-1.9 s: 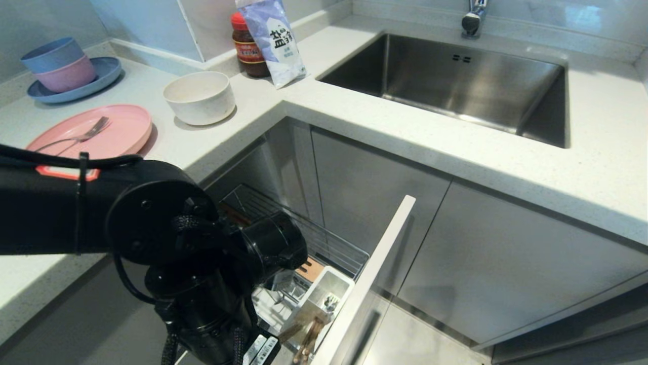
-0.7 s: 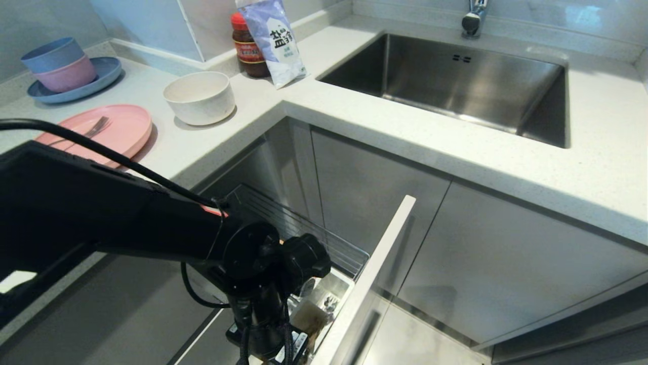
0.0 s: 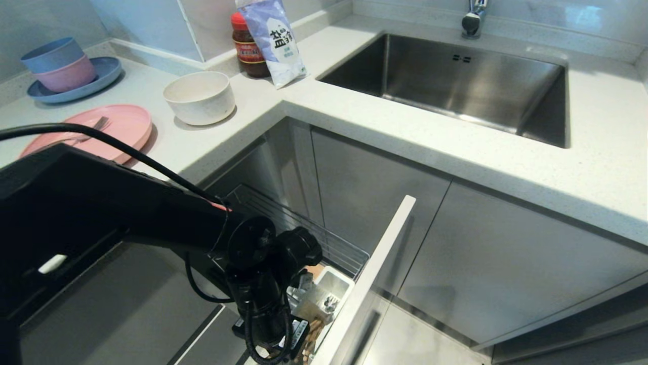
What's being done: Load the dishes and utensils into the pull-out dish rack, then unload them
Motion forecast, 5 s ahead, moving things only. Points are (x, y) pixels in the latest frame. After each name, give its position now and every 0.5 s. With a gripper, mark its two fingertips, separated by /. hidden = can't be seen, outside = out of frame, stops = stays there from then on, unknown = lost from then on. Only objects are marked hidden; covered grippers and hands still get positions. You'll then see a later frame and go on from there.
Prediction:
wooden chopstick: (287, 347) (282, 348) (285, 342) (289, 336) (292, 330) stops
robot's left gripper: (282, 357)/(286, 359) (284, 352)/(287, 354) (279, 354)/(291, 359) (268, 344)/(302, 359) (251, 316)/(295, 334) (236, 285)/(270, 297) (217, 248)/(218, 248) (114, 166)/(115, 166) outside outside outside

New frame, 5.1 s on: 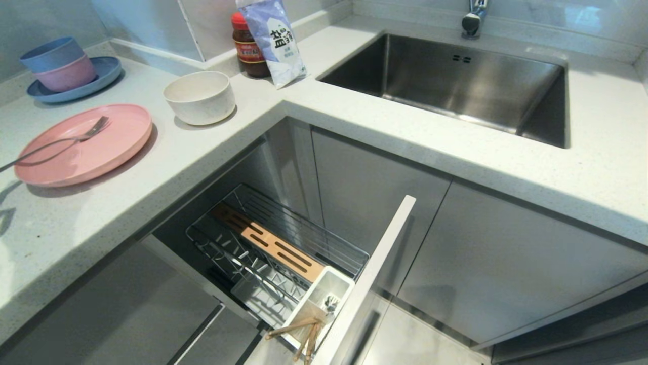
robot's left gripper: outside outside outside/(9, 139) outside/(31, 144) (18, 147)/(46, 136) (24, 150)/(53, 138) (42, 156)/(72, 145) (52, 161)/(86, 151) (54, 163)/(94, 154) (56, 164)/(99, 156) (63, 164)/(99, 157)

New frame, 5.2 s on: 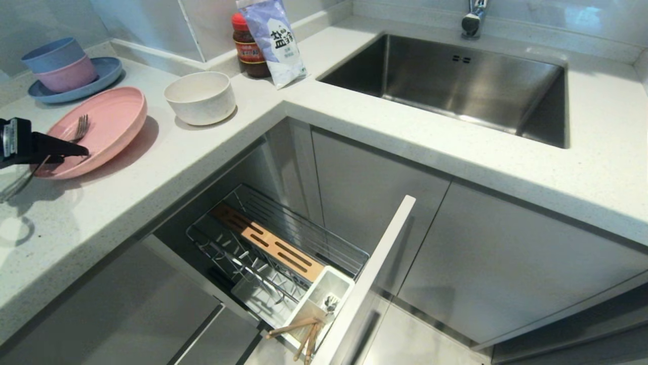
metal fork: (48, 158) (57, 158) (49, 138) (39, 116) (52, 113) (126, 169) (186, 254) (225, 294) (268, 306) (294, 310) (306, 311)
robot's left gripper: (68, 163)/(94, 159) (79, 162)/(80, 162) (74, 156)/(75, 156) (47, 130)/(48, 130) (81, 100)/(82, 100) (174, 167)/(175, 167) (222, 251)/(223, 251) (251, 294)/(252, 294) (285, 309)/(286, 309) (309, 312)/(310, 312) (316, 318)/(316, 318)

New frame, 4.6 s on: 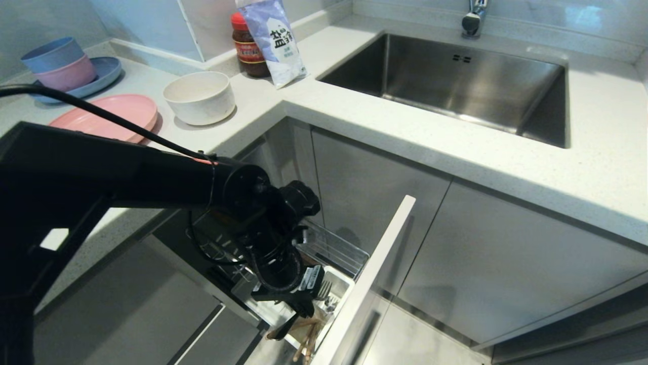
metal fork: (299, 311) (307, 311) (316, 311) (323, 311) (329, 310) stops
robot's left gripper: (311, 315)/(312, 315) (318, 317)/(319, 317) (325, 315)/(325, 315) (318, 313)/(326, 313) (304, 301)/(338, 303) (295, 280)/(333, 280) (295, 249)/(295, 249) (224, 183)/(225, 183) (110, 102)/(111, 101) (88, 41)/(89, 41) (134, 67)/(135, 67)

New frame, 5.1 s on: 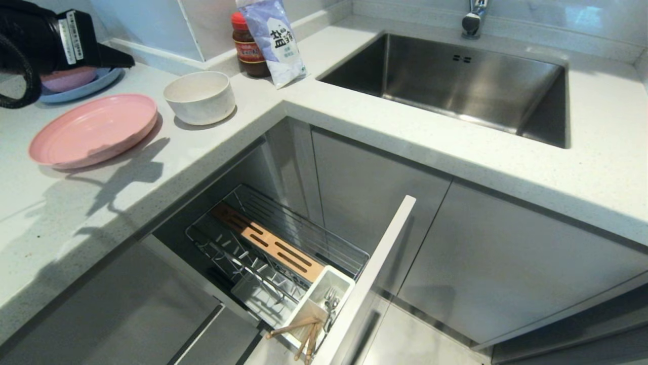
white bowl: (199, 98) (199, 98) (199, 98) (199, 98) (199, 98) (199, 98) (199, 98) (199, 98) (193, 96) (187, 98) (166, 68)
robot's left gripper: (139, 64)/(140, 64) (160, 67)/(161, 66) (169, 56)/(170, 56) (184, 70)/(198, 70) (194, 78)/(229, 79) (201, 84)/(242, 86) (206, 91)/(249, 97) (215, 94)/(241, 97) (229, 95)/(230, 95) (223, 90)/(224, 91) (191, 41)/(192, 41)

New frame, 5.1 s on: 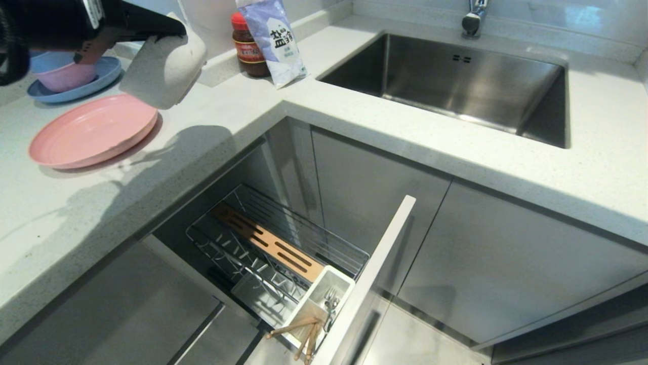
white bowl: (163, 63) (173, 125) (230, 151) (269, 188) (295, 211) (312, 219) (308, 218) (306, 219) (307, 226) (308, 229) (309, 235)
robot's left gripper: (192, 35)/(193, 35) (203, 87)/(204, 86) (254, 127)/(255, 126) (290, 156)/(291, 155) (315, 172)/(316, 171) (318, 187)/(319, 186) (310, 192)/(310, 191) (307, 194)/(307, 194) (309, 207)/(309, 206) (310, 209)/(310, 208) (312, 215)/(312, 214)

